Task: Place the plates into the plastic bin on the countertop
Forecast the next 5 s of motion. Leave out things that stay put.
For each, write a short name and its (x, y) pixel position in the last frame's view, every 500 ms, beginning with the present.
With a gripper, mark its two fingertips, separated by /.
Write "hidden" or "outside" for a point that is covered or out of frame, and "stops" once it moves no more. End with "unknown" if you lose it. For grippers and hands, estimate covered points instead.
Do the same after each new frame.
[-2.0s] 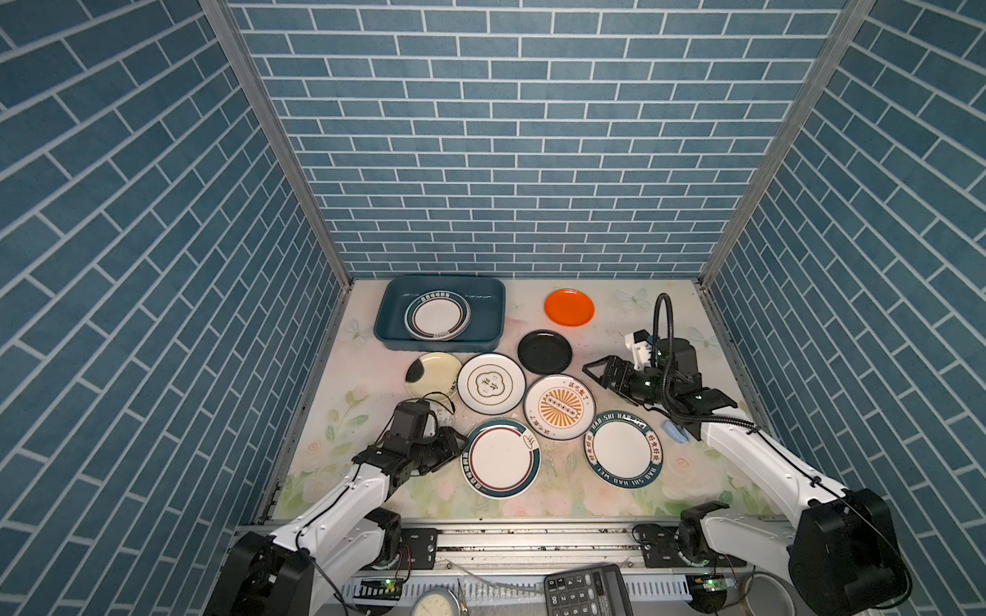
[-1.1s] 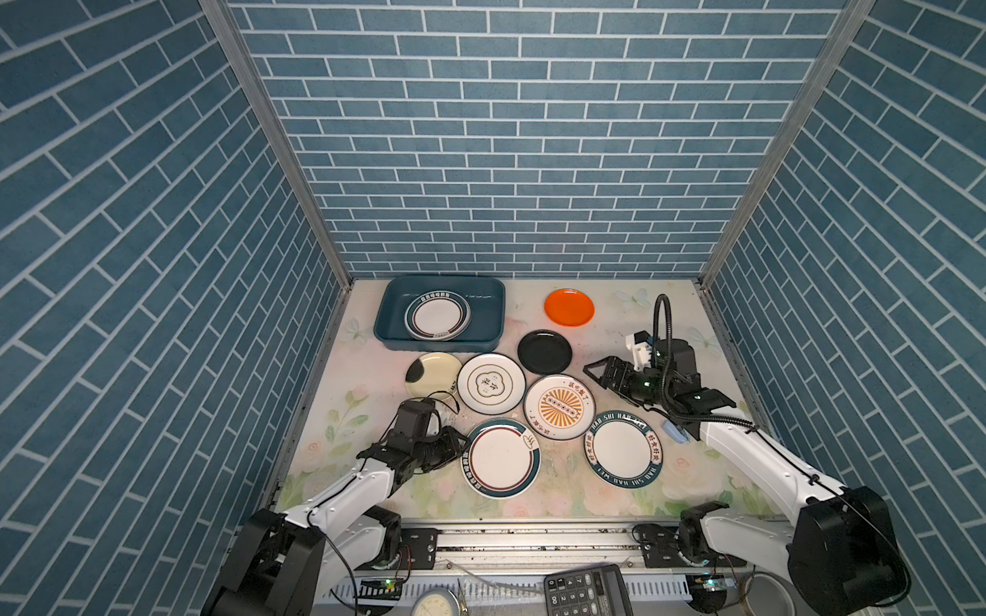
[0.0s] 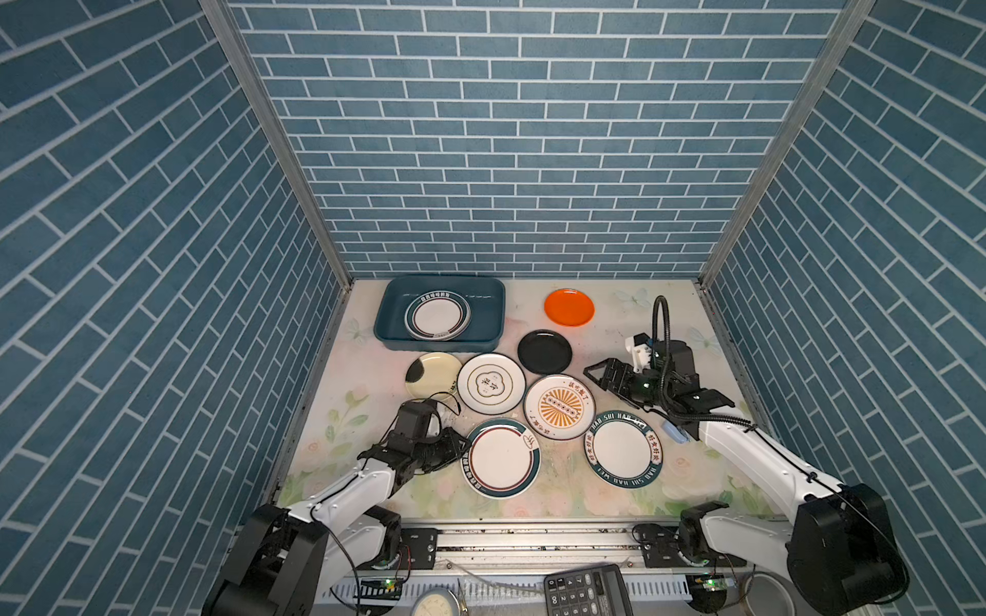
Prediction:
white plate with green and red rim: (501, 457) (504, 451) (505, 450) (502, 451) (500, 448) (500, 443) (501, 438) (502, 434) (506, 419) (506, 383) (498, 340)
robot's left gripper: (464, 449)/(471, 445) (468, 449)/(472, 447) (471, 447)/(473, 446) (466, 447)/(468, 446) (465, 442)/(467, 441) (466, 437)/(468, 436) (467, 432)/(469, 431) (468, 428)/(470, 427) (469, 418)/(471, 417) (475, 384)/(476, 383) (467, 342)/(468, 341)

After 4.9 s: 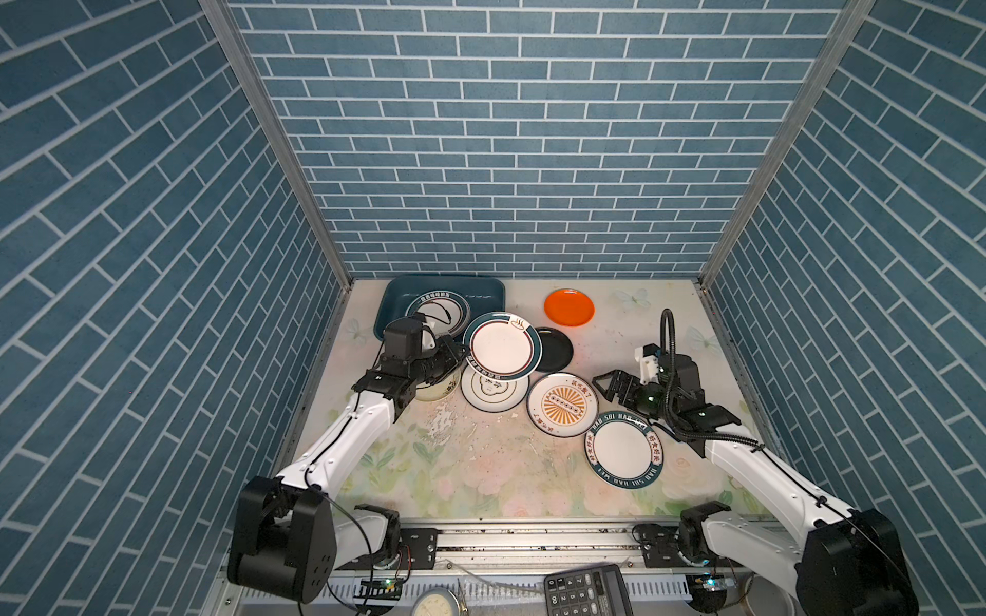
white plate with green and red rim: (502, 346) (481, 316) (468, 308) (441, 311) stops
robot's left gripper: (468, 349)/(469, 348) (450, 323)/(451, 321) (441, 312)/(442, 311) (409, 312)/(410, 311) (402, 321)/(423, 298) (402, 311)/(434, 293) (425, 351)/(456, 338) (436, 372)/(464, 360) stops
robot's right gripper: (593, 381)/(617, 393) (594, 381)/(619, 391) (594, 388)/(619, 398) (596, 388)/(622, 397) (600, 390)/(628, 399) (615, 404)/(649, 417) (638, 422)/(675, 440) (637, 441)/(670, 463) (637, 452)/(657, 468) (645, 460)/(653, 467) (648, 450)/(650, 452)

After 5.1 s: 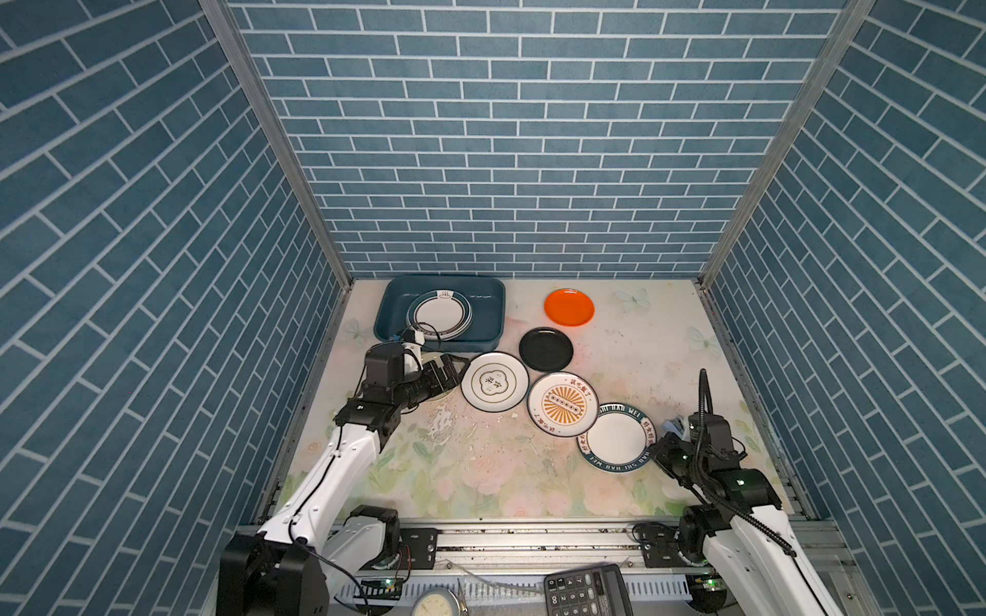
plate with lettered green rim: (616, 437) (634, 435) (638, 422) (631, 401) (613, 382) (595, 374) (582, 369) (576, 368) (571, 367) (569, 365) (555, 344)
robot's left gripper: (442, 375)/(469, 362) (442, 376)/(469, 362) (443, 380)/(469, 365) (443, 378)/(467, 362) (453, 381)/(474, 363) (481, 373)/(502, 359) (502, 356)/(520, 343) (519, 354)/(533, 344) (543, 356)/(549, 350) (548, 358)/(549, 357) (533, 332)/(534, 331)
robot's right gripper: (650, 449)/(652, 450) (668, 446)/(669, 448) (668, 435)/(670, 437) (665, 412)/(667, 413) (645, 398)/(646, 399) (626, 383)/(627, 384) (614, 382)/(614, 383) (605, 381)/(605, 382) (604, 378)/(605, 379) (596, 369)/(605, 386) (602, 358)/(618, 376)

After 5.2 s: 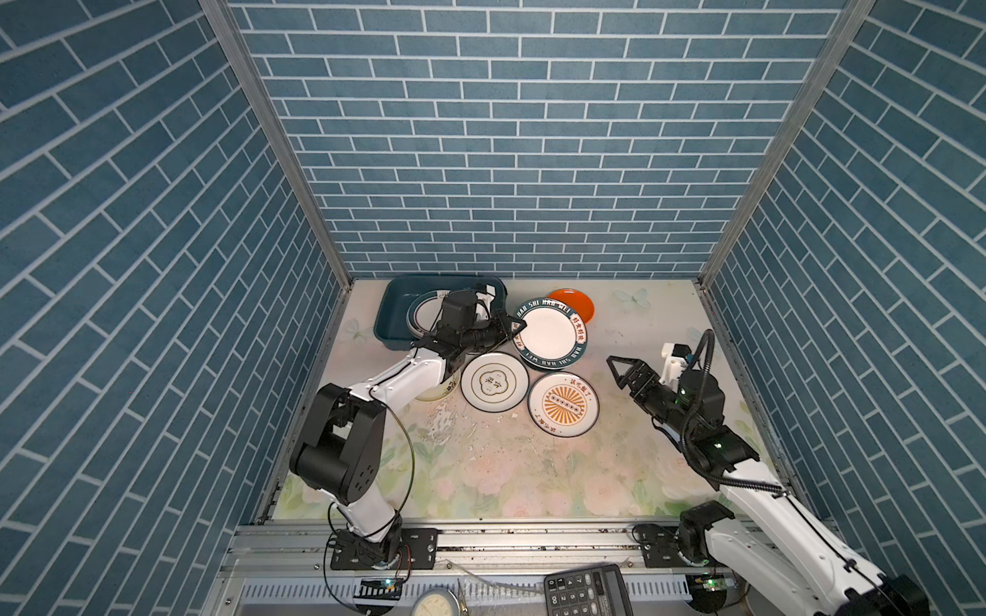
plate with lettered green rim: (549, 334) (518, 323) (450, 297) (446, 303) (441, 308) stops
robot's left gripper: (524, 324)/(525, 323) (493, 316)/(495, 315) (429, 292)/(431, 291) (416, 298)/(418, 297) (408, 301)/(433, 282) (400, 287)/(438, 272) (368, 375)/(408, 353) (371, 425)/(406, 403) (396, 441)/(426, 422) (412, 440)/(435, 418) (416, 434)/(438, 412)
robot's right gripper: (609, 359)/(627, 377) (626, 376)/(649, 391) (624, 388)/(649, 400) (642, 392)/(671, 402) (647, 399)/(678, 411) (638, 399)/(670, 412) (612, 395)/(642, 406) (599, 400)/(626, 412) (597, 406)/(622, 418) (593, 411)/(617, 423) (590, 418)/(611, 427)

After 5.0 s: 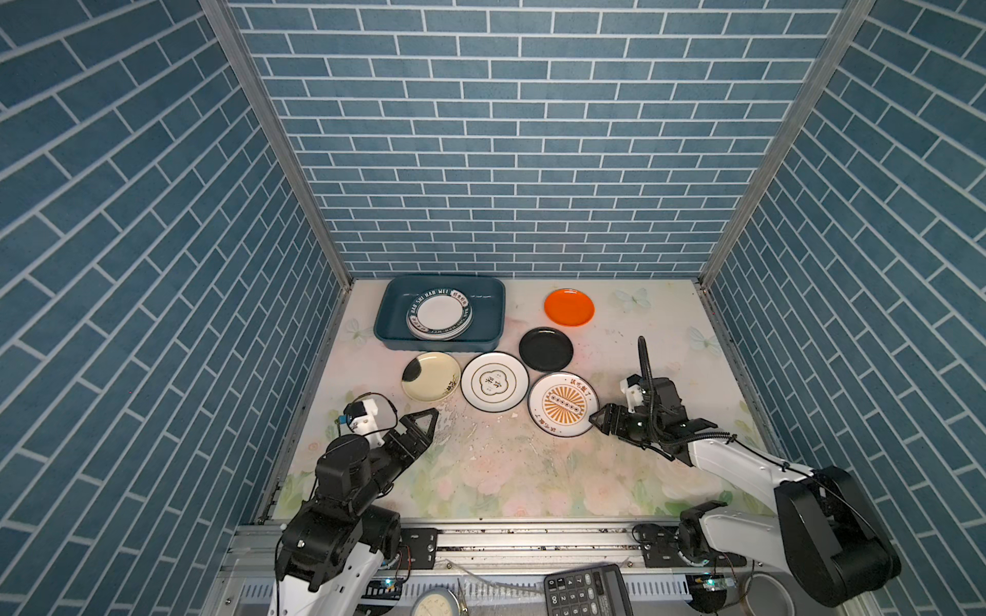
plate with orange sunburst: (564, 405) (564, 405) (564, 405) (563, 403) (578, 406) (589, 407) (582, 401) (576, 394) (575, 393) (570, 399) (554, 392)
robot's left gripper: (416, 434)/(438, 412) (426, 433)/(446, 410) (431, 436)/(450, 413) (434, 436)/(453, 413) (437, 439)/(456, 414) (446, 433)/(467, 409) (468, 427)/(494, 407) (517, 406)/(544, 394) (543, 394)/(557, 388) (551, 390)/(553, 389) (536, 386)/(538, 385)
robot's right gripper: (590, 418)/(611, 427) (585, 413)/(599, 418) (587, 412)/(595, 415) (591, 404)/(592, 405) (615, 407)/(616, 408) (621, 414)/(622, 415) (617, 406)/(618, 407) (609, 399)/(610, 400) (609, 400)/(609, 401) (602, 394)/(614, 412) (605, 394)/(616, 411)

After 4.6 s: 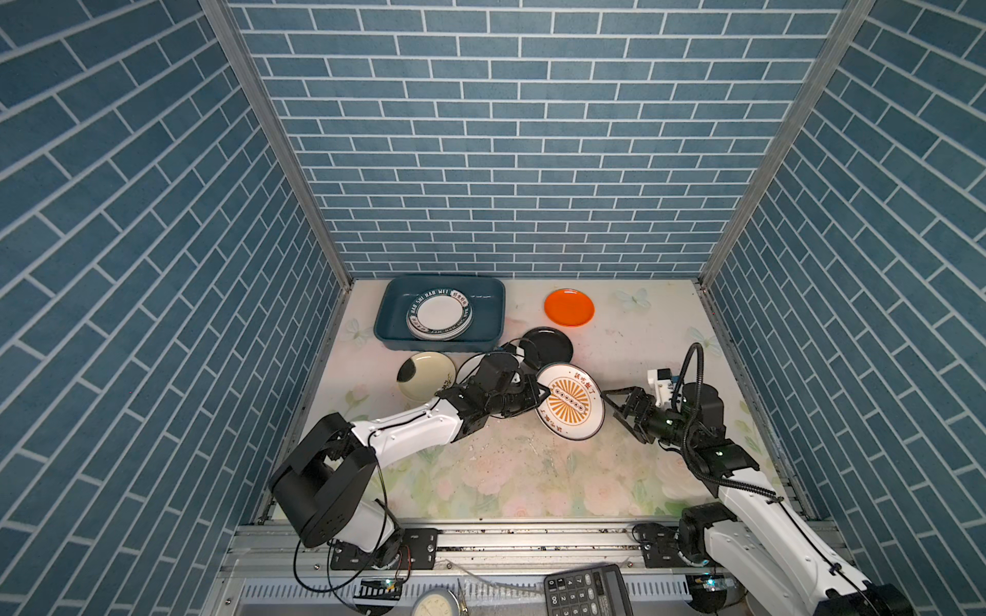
plate with orange sunburst: (569, 400) (551, 391) (526, 366) (499, 323) (458, 301) (440, 287) (436, 303) stops
robot's left gripper: (548, 392)/(550, 391) (532, 383)/(534, 382) (501, 362)/(503, 360) (475, 316)/(477, 315) (436, 298)/(439, 297) (419, 282)/(421, 281) (419, 299)/(420, 298) (404, 300)/(429, 283) (397, 293)/(430, 281) (418, 311)/(454, 299) (420, 387)/(453, 371)
robot's right gripper: (602, 394)/(614, 412) (605, 395)/(617, 412) (606, 403)/(618, 417) (614, 411)/(627, 423) (623, 400)/(642, 409) (623, 394)/(645, 401) (622, 385)/(644, 393) (620, 382)/(642, 391) (618, 385)/(639, 394) (620, 393)/(640, 404) (621, 406)/(642, 417)

